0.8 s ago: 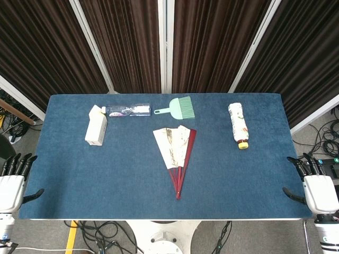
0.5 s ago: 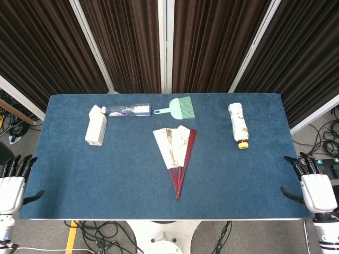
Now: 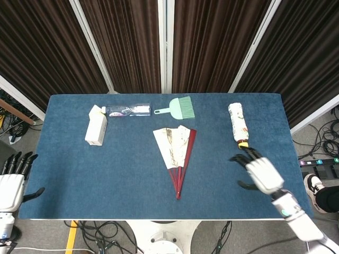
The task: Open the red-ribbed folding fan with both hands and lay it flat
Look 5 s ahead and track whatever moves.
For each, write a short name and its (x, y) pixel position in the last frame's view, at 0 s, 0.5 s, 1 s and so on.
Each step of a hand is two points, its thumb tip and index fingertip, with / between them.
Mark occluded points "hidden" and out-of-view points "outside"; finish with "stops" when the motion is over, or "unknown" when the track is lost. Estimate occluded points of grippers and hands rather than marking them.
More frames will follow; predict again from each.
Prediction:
red-ribbed folding fan: (175, 152) (175, 152) (174, 151) (171, 150) (177, 149) (176, 144) (163, 144) (157, 146) (155, 146) (156, 144) (157, 141)
left robot hand: (45, 188)/(38, 155) (44, 186)/(37, 152) (45, 186)/(38, 152) (46, 185)/(39, 152) (65, 175)/(59, 141) (106, 162)/(102, 127) (137, 160)/(136, 128) (143, 156)/(144, 130) (141, 152)/(144, 134) (137, 148)/(140, 139) (126, 150)/(131, 140)
right robot hand: (238, 182)/(229, 160) (198, 173)/(188, 154) (185, 166)/(178, 154) (179, 164)/(173, 155) (173, 158)/(167, 152) (168, 153)/(159, 145) (158, 152)/(148, 141) (153, 152)/(144, 140) (152, 152)/(143, 140) (153, 151)/(145, 140) (158, 151)/(151, 140)

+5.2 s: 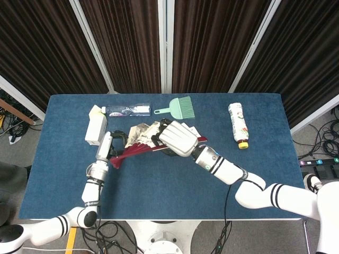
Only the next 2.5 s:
red-ribbed folding fan: (158, 139) (158, 140) (167, 134) (178, 139) (189, 145) (193, 150)
left robot hand: (122, 151)/(127, 140) (113, 151)/(109, 139) (112, 146)/(110, 135) (120, 149)/(121, 141) (124, 153)/(126, 142) (122, 159)/(126, 132)
right robot hand: (161, 151)/(154, 140) (173, 156)/(166, 148) (191, 160)/(186, 155) (201, 164)/(196, 158) (206, 170)/(200, 161) (210, 175)/(201, 156)

